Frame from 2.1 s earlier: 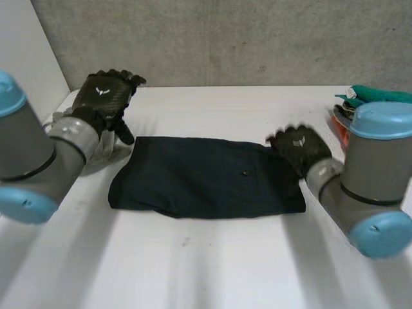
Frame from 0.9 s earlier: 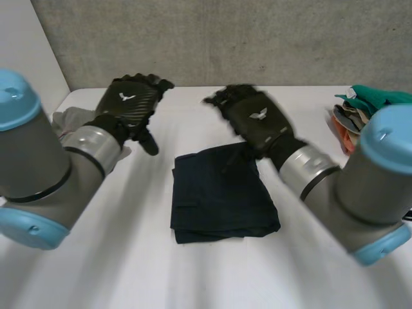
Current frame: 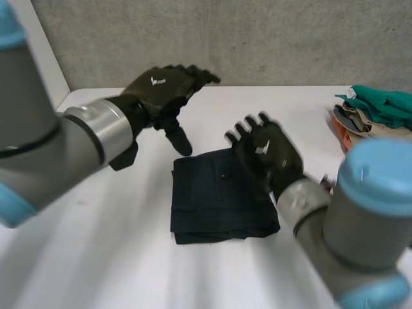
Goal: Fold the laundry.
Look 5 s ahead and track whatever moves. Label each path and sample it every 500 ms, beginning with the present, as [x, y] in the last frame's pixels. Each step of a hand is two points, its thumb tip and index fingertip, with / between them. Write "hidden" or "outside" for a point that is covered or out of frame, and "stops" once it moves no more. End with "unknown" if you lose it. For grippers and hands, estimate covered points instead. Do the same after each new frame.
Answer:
dark navy shorts: [222, 195] [222, 195] [277, 121] [360, 16] [377, 70] [380, 102] stops
gray towel: hidden [80, 143] [80, 143] [80, 143] [80, 143] [80, 143] [80, 143] [105, 145] [168, 149] [214, 197] [214, 196]
left robot hand: [187, 153]/[218, 80] [209, 218]/[277, 142] [204, 174]/[261, 87] [199, 122]/[247, 21] [206, 139]/[253, 44] [173, 104]/[214, 34] [104, 81]/[127, 41] [108, 138]/[118, 97] [178, 118]/[187, 82] [185, 214]/[207, 157] [149, 233]/[165, 194]
right robot hand: [259, 196]/[227, 135] [229, 225]/[207, 176] [264, 141]/[250, 107] [315, 40]/[305, 13] outside outside outside [286, 174]/[267, 118] [311, 154]/[301, 94] [304, 174]/[282, 121] [276, 198]/[241, 164]

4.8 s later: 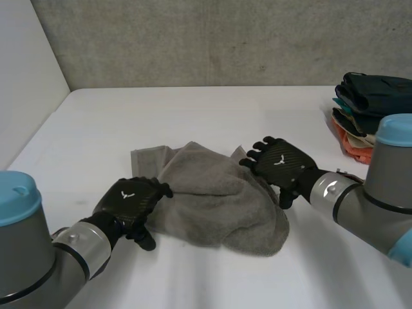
gray towel: [214, 197] [215, 196] [169, 158] [156, 138] [177, 132] [203, 194] [201, 190] [203, 192] [203, 199] [203, 183] [203, 162]
left robot hand: [151, 247]/[171, 195] [147, 212]/[156, 192] [104, 91]/[111, 77] [99, 48]/[104, 33] [63, 81]/[68, 66] [104, 172]/[109, 148] [112, 191]/[122, 153] [108, 212]/[119, 187] [83, 187]/[90, 173] [85, 182]/[90, 170] [93, 182]/[98, 170]
right robot hand: [283, 206]/[241, 162] [265, 187]/[242, 167] [294, 170]/[261, 125] [252, 175]/[237, 158] [336, 98]/[330, 79] [314, 160]/[302, 142] [301, 170]/[289, 151] [310, 174]/[297, 154] [333, 173]/[320, 154] [328, 171]/[315, 152] [316, 170]/[303, 149]

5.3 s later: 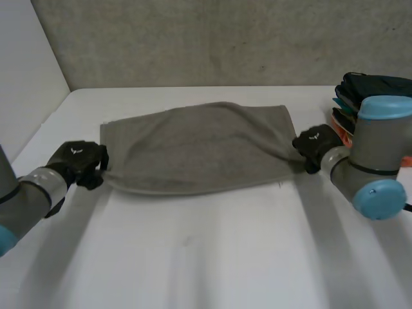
gray towel: [203, 149] [203, 158] [203, 167] [204, 172] [207, 171] [211, 170] [212, 169] [229, 173] [282, 188] [245, 185] [240, 185]
left robot hand: [98, 182]/[103, 169] [101, 170]/[107, 149] [103, 158]/[111, 128] [104, 153]/[112, 117] [102, 156]/[109, 121] [100, 160]/[107, 124] [103, 167]/[110, 129] [104, 172]/[112, 133] [100, 172]/[109, 131] [140, 178]/[152, 136] [194, 191]/[208, 148]
right robot hand: [309, 169]/[296, 147] [304, 161]/[295, 126] [299, 152]/[294, 106] [297, 142]/[293, 89] [299, 129]/[293, 77] [301, 117]/[292, 65] [322, 143]/[312, 106] [342, 172]/[331, 149] outside [213, 202]/[199, 167] [275, 212]/[257, 164]

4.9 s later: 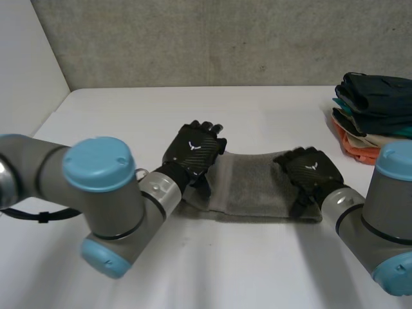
gray towel: [245, 185] [220, 181] [212, 186] [212, 187] [211, 187] [209, 183] [209, 147] [253, 115] [326, 101] [385, 90] [385, 90]
left robot hand: [206, 194]/[222, 151] [144, 180]/[153, 137] [174, 167]/[184, 124] [179, 205]/[185, 165] [186, 185]/[208, 141] [191, 171]/[221, 124] [184, 158]/[212, 109] [180, 144]/[206, 92] [183, 137]/[206, 83] [168, 136]/[187, 83] [82, 159]/[93, 117]
right robot hand: [294, 214]/[275, 160] [202, 205]/[185, 181] [225, 179]/[216, 125] [244, 200]/[233, 148] [233, 223]/[214, 173] [223, 218]/[203, 172] [222, 164]/[207, 126] outside outside outside outside

